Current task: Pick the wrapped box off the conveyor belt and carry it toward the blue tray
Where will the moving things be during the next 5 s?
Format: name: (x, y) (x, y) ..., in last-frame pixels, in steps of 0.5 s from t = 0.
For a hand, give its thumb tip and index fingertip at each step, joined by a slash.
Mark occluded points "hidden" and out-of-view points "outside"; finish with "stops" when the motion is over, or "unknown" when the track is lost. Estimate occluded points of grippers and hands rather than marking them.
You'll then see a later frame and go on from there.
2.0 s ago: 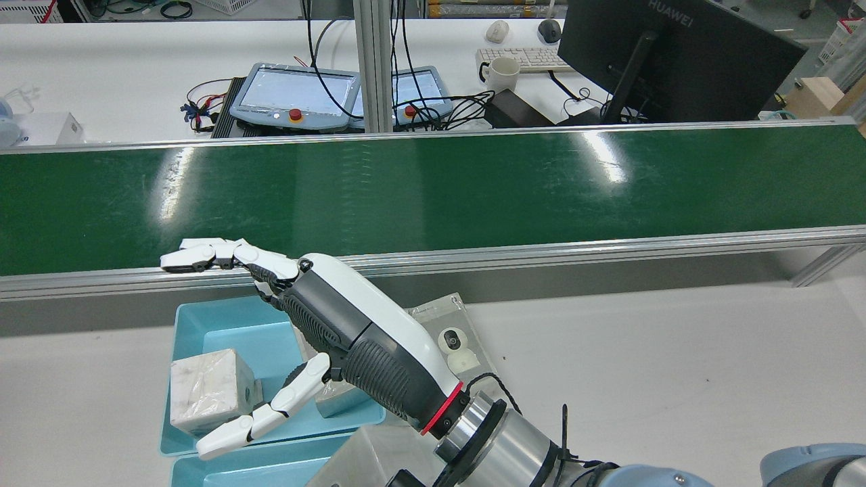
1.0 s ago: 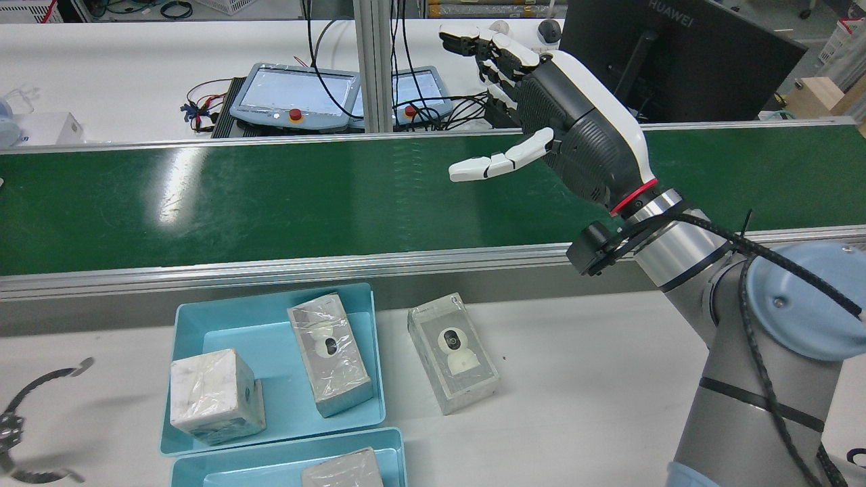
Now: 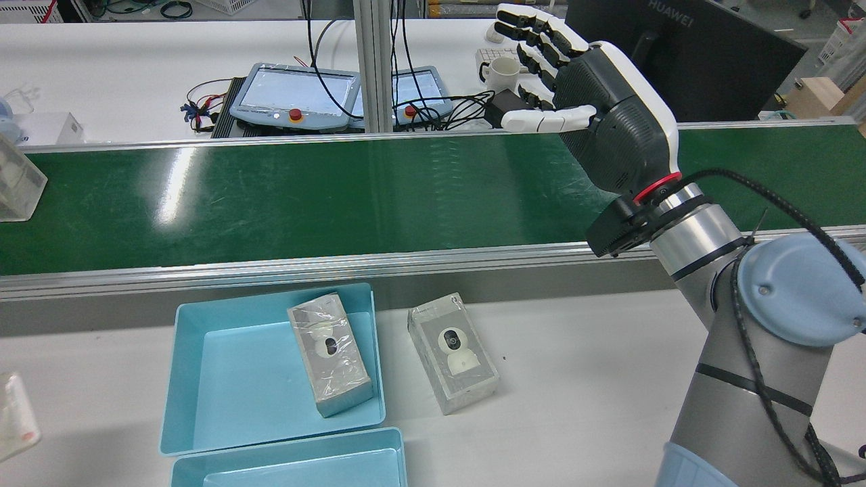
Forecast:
tall wrapped camera box: (11, 170) (20, 161) (32, 158) (53, 157) (75, 155) (104, 154) (132, 153) (149, 152) (180, 151) (211, 149) (238, 148)
metal reacher tool with claw: hidden hidden (49, 473) hidden (277, 480) hidden hidden (38, 456) hidden hidden hidden
five-fingered robot hand: (502, 120)/(495, 26) (511, 137)/(494, 64) (474, 147)/(472, 78) (495, 78)/(489, 20) (471, 95)/(465, 23) (483, 109)/(469, 46) (509, 91)/(486, 46) (509, 95)/(488, 46) (515, 97)/(493, 45) (521, 99)/(497, 44) (527, 105)/(503, 48)

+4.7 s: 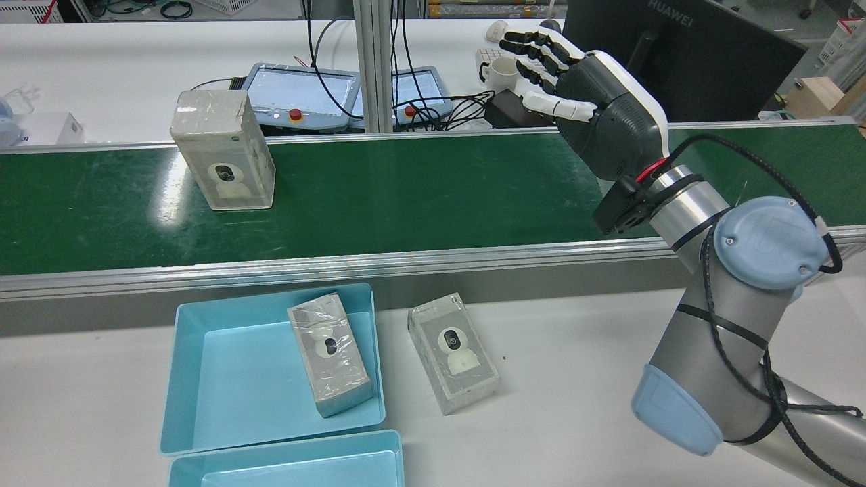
tall wrapped camera box: (223, 149) (247, 148) (272, 147) (297, 146) (328, 145) (359, 144) (388, 143) (410, 142) (435, 141) (453, 142) (444, 155)
shiny wrapped camera box: (330, 354) (330, 354) (330, 354) (325, 357) (301, 371) (277, 385) (256, 397) (248, 388) (231, 340) (41, 415) hidden
metal reacher tool with claw: hidden hidden hidden hidden hidden hidden (137, 380) (131, 386) (123, 355) hidden hidden
five-fingered robot hand: (524, 100)/(499, 43) (529, 108)/(505, 52) (535, 117)/(511, 60) (538, 124)/(515, 67) (528, 129)/(512, 68) (518, 134)/(510, 69) (504, 138)/(503, 71) (478, 137)/(479, 72) (456, 137)/(459, 76) (446, 143)/(452, 82) (431, 146)/(442, 93)

